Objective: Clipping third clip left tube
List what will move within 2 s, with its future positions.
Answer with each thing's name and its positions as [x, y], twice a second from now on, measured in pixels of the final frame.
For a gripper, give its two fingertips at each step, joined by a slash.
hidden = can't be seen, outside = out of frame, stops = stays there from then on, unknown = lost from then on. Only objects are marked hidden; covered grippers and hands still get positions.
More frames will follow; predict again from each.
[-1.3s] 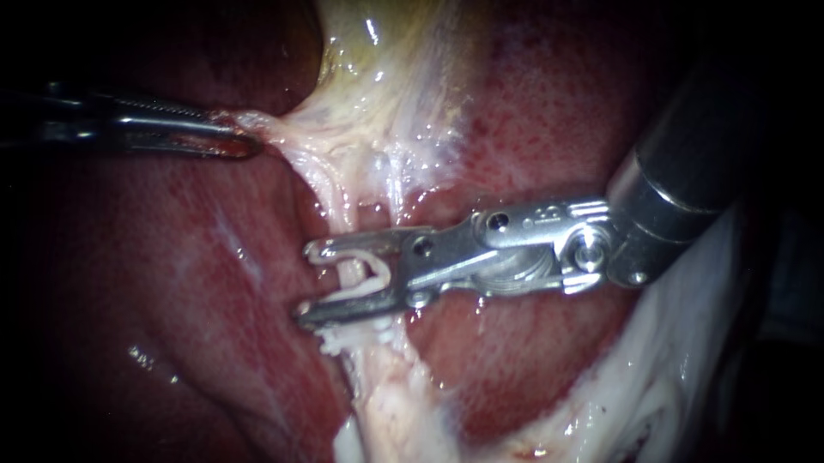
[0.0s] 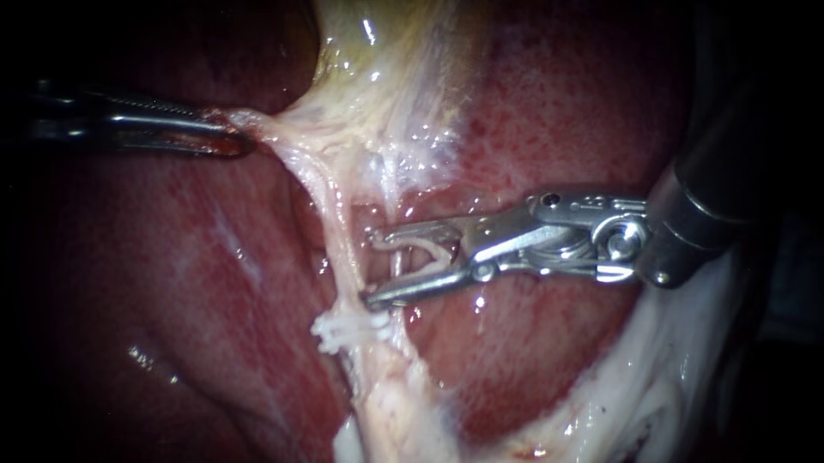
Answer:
white surgical clip: [412, 262] [368, 272] [332, 277] [313, 272] [303, 255]
pale pink duct: [342, 251] [337, 251] [331, 250] [324, 247] [326, 242]
right gripper: [372, 238]/[364, 302] [325, 250]/[321, 310] [288, 255]/[285, 314] [266, 260]/[264, 299] [254, 247]/[251, 269]

